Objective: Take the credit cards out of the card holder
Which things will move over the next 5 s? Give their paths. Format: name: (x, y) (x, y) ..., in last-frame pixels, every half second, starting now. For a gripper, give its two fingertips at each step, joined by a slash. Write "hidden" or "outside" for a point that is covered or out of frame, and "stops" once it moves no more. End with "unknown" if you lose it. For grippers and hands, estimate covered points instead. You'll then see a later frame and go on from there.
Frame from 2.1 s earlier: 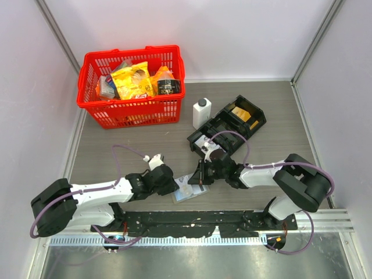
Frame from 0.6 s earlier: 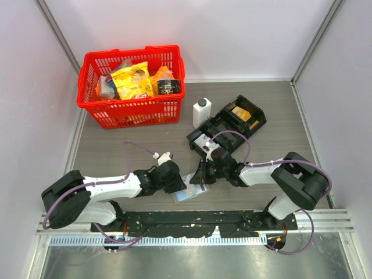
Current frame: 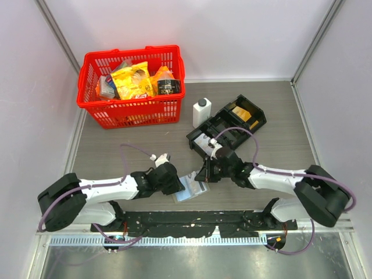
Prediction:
white credit card: (194, 181) (209, 161) (220, 144) (217, 147) (214, 148) stops
robot's left gripper: (181, 188)/(184, 188) (163, 173)/(179, 167) (124, 151)/(146, 146) (108, 153)/(131, 149) (108, 154)/(130, 149) (112, 153)/(134, 150) (131, 159)/(150, 155) (154, 177)/(170, 174) (162, 188)/(177, 187) (166, 191)/(177, 189) (168, 191)/(177, 190)
robot's right gripper: (196, 178)/(196, 178) (213, 154)/(213, 154) (227, 143)/(227, 143) (219, 144)/(219, 144) (215, 146)/(216, 147) (219, 146)/(222, 151) (208, 159)/(215, 161) (194, 178)/(201, 176) (195, 182)/(202, 181) (195, 184)/(202, 182) (192, 183)/(199, 181)

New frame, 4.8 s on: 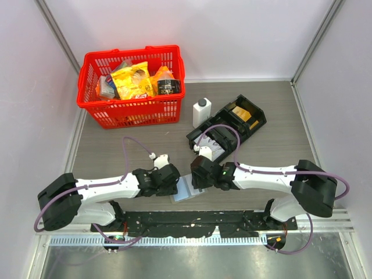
white credit card: (196, 184) (196, 184) (196, 184) (196, 184) (193, 185) (186, 186) stops
robot's left gripper: (168, 191)/(177, 190) (168, 191)/(177, 189) (169, 191)/(177, 189) (169, 190)/(177, 189) (168, 191)/(176, 190) (166, 190)/(174, 188) (164, 188)/(172, 186) (176, 189)/(178, 189) stops
robot's right gripper: (193, 183)/(200, 181) (195, 183)/(202, 181) (193, 184)/(200, 182) (192, 184)/(198, 182) (186, 183)/(192, 181) (176, 187)/(181, 185) (182, 183)/(188, 182) (188, 182)/(193, 182) (185, 183)/(189, 183) stops

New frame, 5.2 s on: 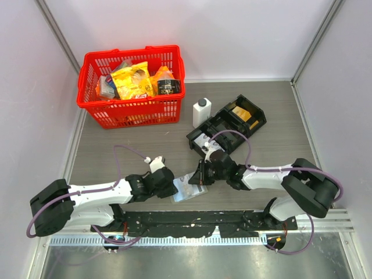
white credit card: (186, 185) (195, 169) (211, 147) (219, 139) (216, 143) (216, 146) (215, 149) stops
robot's left gripper: (175, 190)/(177, 190) (166, 185)/(176, 182) (129, 153)/(147, 143) (104, 161)/(123, 152) (100, 161)/(120, 153) (101, 161)/(121, 152) (102, 161)/(122, 152) (114, 162)/(133, 154) (136, 173)/(153, 165) (150, 183)/(167, 177) (157, 187)/(168, 183)
robot's right gripper: (190, 181)/(190, 181) (198, 174)/(198, 174) (215, 146)/(215, 146) (226, 139)/(226, 139) (220, 143)/(220, 143) (219, 146)/(219, 146) (220, 148)/(223, 151) (218, 150)/(225, 153) (193, 174)/(201, 173) (190, 188)/(198, 186) (190, 184)/(197, 182)

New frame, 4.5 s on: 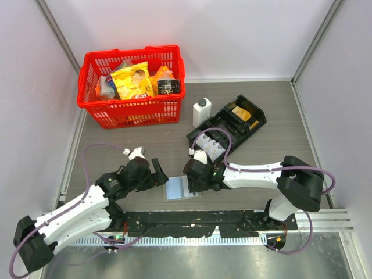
white credit card: (189, 187) (190, 183) (191, 181) (192, 181) (192, 181) (192, 181) (191, 181) (185, 184) (183, 186) stops
robot's left gripper: (150, 183)/(167, 178) (157, 187)/(169, 183) (163, 188)/(173, 186) (167, 190)/(175, 188) (167, 190)/(174, 188) (167, 190)/(174, 189) (167, 190)/(174, 189) (167, 189)/(173, 187) (163, 186)/(168, 184) (170, 188)/(173, 187) (170, 191)/(172, 190)
robot's right gripper: (190, 188)/(198, 186) (190, 183)/(198, 181) (190, 178)/(197, 175) (190, 179)/(197, 176) (191, 180)/(197, 178) (192, 181)/(194, 180) (188, 181)/(191, 180) (180, 186)/(183, 185) (180, 187)/(184, 185) (185, 180)/(189, 179) (182, 183)/(185, 182)

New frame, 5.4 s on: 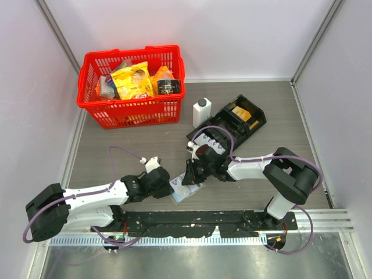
white credit card: (181, 187) (182, 186) (182, 186) (184, 184) (189, 180) (202, 165) (218, 146) (220, 145) (216, 148) stops
robot's left gripper: (170, 191)/(173, 190) (172, 189)/(174, 188) (174, 189)/(176, 189) (176, 189)/(178, 188) (175, 189)/(177, 189) (158, 179)/(172, 175) (139, 174)/(156, 166) (133, 177)/(150, 168) (135, 179)/(151, 171) (146, 181)/(161, 173) (157, 183)/(172, 177)
robot's right gripper: (183, 184)/(184, 183) (183, 183)/(183, 183) (183, 183)/(183, 183) (186, 181)/(186, 181) (192, 176)/(192, 176) (199, 164)/(199, 164) (222, 143)/(222, 143) (225, 144)/(225, 144) (221, 149)/(221, 149) (219, 151)/(222, 155) (219, 151)/(225, 154)

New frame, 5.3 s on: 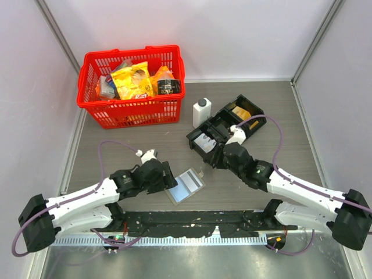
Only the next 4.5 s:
robot's left gripper: (161, 187)/(176, 182) (164, 189)/(177, 186) (164, 190)/(176, 188) (165, 191)/(174, 189) (165, 191)/(174, 189) (163, 190)/(172, 189) (162, 188)/(170, 186) (159, 186)/(167, 183) (166, 187)/(173, 185) (171, 187)/(176, 186)
robot's right gripper: (206, 155)/(213, 156) (192, 174)/(199, 172) (193, 181)/(200, 178) (193, 183)/(199, 181) (190, 183)/(196, 181) (183, 185)/(188, 183) (177, 189)/(182, 187) (182, 187)/(188, 184) (184, 177)/(190, 175) (182, 177)/(188, 176)

